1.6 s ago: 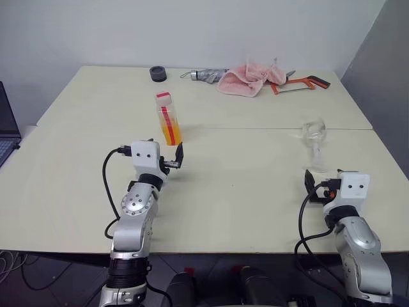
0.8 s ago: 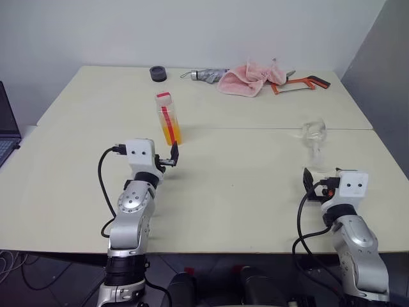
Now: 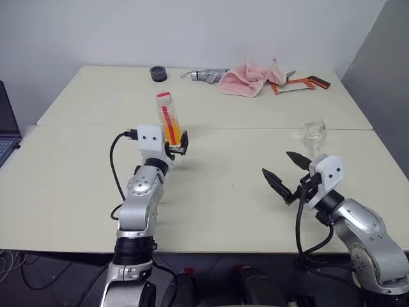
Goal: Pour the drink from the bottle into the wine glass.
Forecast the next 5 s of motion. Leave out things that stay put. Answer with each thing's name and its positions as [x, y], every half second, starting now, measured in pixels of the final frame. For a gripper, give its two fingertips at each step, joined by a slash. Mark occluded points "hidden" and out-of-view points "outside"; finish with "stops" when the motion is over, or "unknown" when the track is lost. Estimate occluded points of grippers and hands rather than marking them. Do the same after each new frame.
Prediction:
clear bottle of orange drink: [170, 122] [170, 122] [170, 122] [170, 122] [170, 122] [170, 122] [170, 122] [171, 121] [173, 120] [176, 124] [203, 140]
bottle cap with red stripe: [164, 98] [164, 98] [164, 98] [164, 98] [164, 98] [164, 98] hidden [168, 96] [169, 96] [171, 100] [201, 119]
left gripper: [156, 129]/[187, 130] [154, 124]/[186, 125] [152, 118]/[185, 119] [152, 111]/[186, 111] [153, 107]/[187, 107] [154, 105]/[187, 105] [153, 103]/[187, 102] [154, 103]/[183, 102] [160, 104]/[180, 104] [164, 109]/[182, 109] [199, 124]/[211, 131]
right gripper: [262, 168]/[286, 152] [258, 170]/[282, 153] [254, 171]/[277, 154] [248, 168]/[270, 150] [242, 166]/[262, 147] [239, 167]/[258, 146] [239, 168]/[257, 147] [240, 168]/[258, 147] [240, 168]/[258, 147] [245, 161]/[266, 139] [244, 162]/[266, 140]

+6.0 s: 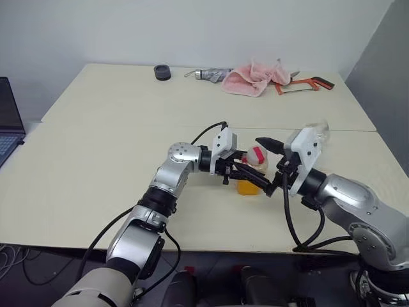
clear bottle of orange drink: [252, 173] [252, 174] [251, 176] [249, 167] [249, 163] [248, 163] [247, 162] [247, 161] [246, 161] [245, 161] [239, 165]
bottle cap with red stripe: [256, 155] [256, 156] [256, 158] [253, 148] [253, 143] [252, 142] [252, 142] [253, 141] [252, 141] [251, 141] [244, 146]
left gripper: [262, 158]/[262, 177] [263, 159]/[263, 178] [263, 160]/[263, 179] [259, 150]/[260, 168] [258, 146]/[260, 164] [257, 146]/[258, 164] [256, 145]/[258, 163] [256, 144]/[257, 162] [255, 144]/[256, 162] [254, 145]/[256, 162] [251, 150]/[251, 167]
right gripper: [233, 162]/[255, 139] [238, 161]/[253, 142] [244, 163]/[249, 146] [240, 160]/[262, 139] [241, 143]/[267, 131] [240, 142]/[258, 133] [240, 141]/[260, 130] [239, 139]/[263, 126] [240, 137]/[262, 127] [239, 139]/[255, 132] [234, 150]/[243, 136]

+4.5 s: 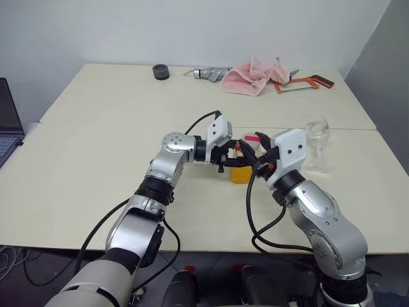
bottle cap with red stripe: [251, 141] [244, 146] [251, 148] [251, 145] [249, 142] [248, 139] [247, 140] [243, 141] stops
right gripper: [239, 139]/[255, 132] [234, 150]/[243, 136] [238, 155]/[250, 137] [239, 152]/[255, 134] [239, 148]/[257, 131] [239, 144]/[259, 128] [243, 147]/[263, 132] [242, 150]/[261, 134] [232, 148]/[251, 130] [233, 143]/[252, 126] [237, 144]/[256, 127]

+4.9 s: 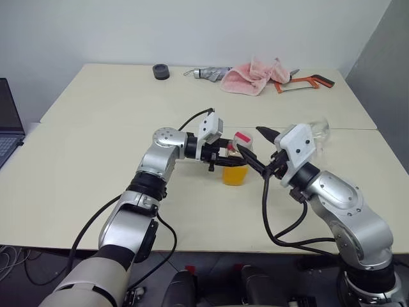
right gripper: [236, 144]/[256, 127] [238, 145]/[257, 128] [238, 145]/[258, 129] [240, 146]/[259, 129] [240, 146]/[259, 129] [243, 145]/[261, 129] [243, 147]/[261, 131] [246, 152]/[263, 135] [238, 152]/[258, 132] [229, 147]/[249, 125] [230, 139]/[251, 119]

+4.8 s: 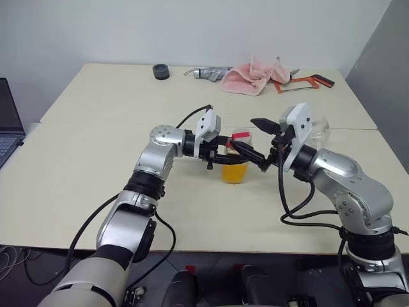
clear bottle of orange drink: [237, 159] [237, 159] [237, 157] [236, 157] [235, 157] [229, 150] [193, 129] [155, 117] [145, 119] stops
bottle cap with red stripe: [242, 138] [242, 137] [241, 136] [247, 122] [286, 142] [319, 184] hidden hidden hidden hidden [334, 201]
left gripper: [247, 142]/[249, 160] [247, 141]/[249, 159] [247, 141]/[249, 158] [245, 139]/[248, 157] [245, 141]/[247, 159] [236, 134]/[242, 150] [190, 113]/[204, 122] [147, 102]/[163, 105] [131, 109]/[156, 112] [125, 124]/[154, 127] [168, 140]/[190, 152]
right gripper: [230, 141]/[251, 120] [229, 138]/[251, 118] [229, 136]/[240, 125] [235, 120]/[247, 111] [274, 141]/[287, 132] [302, 172]/[324, 165] [262, 173]/[283, 156] [211, 160]/[228, 136] [201, 158]/[217, 135] [216, 171]/[233, 150] [268, 153]/[289, 140]

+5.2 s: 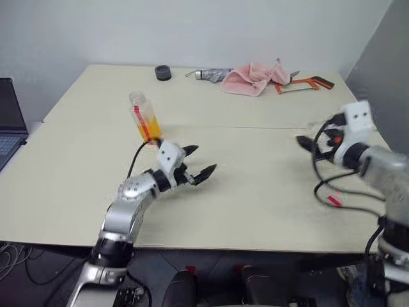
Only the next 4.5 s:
clear bottle of orange drink: [144, 119] [139, 120] [139, 120] [139, 120] [139, 120] [139, 120] [137, 121] [134, 122] stops
clear wine glass: [316, 143] [316, 143] [319, 142] [307, 133] [277, 125] [269, 121] [266, 125] [269, 138] [226, 127] [222, 136]
left gripper: [199, 146]/[217, 164] [229, 152]/[235, 180] [229, 152]/[235, 180] [228, 149]/[235, 177] [213, 145]/[225, 169] [197, 142]/[209, 162] [191, 145]/[202, 165] [192, 151]/[201, 173] [180, 140]/[192, 161] [169, 138]/[183, 158]
right gripper: [296, 137]/[319, 129] [314, 148]/[323, 142] [311, 151]/[320, 146] [317, 145]/[321, 140] [291, 128]/[291, 123] [269, 132]/[274, 131] [259, 139]/[266, 140] [258, 149]/[266, 150] [219, 142]/[228, 141] [210, 150]/[225, 146]

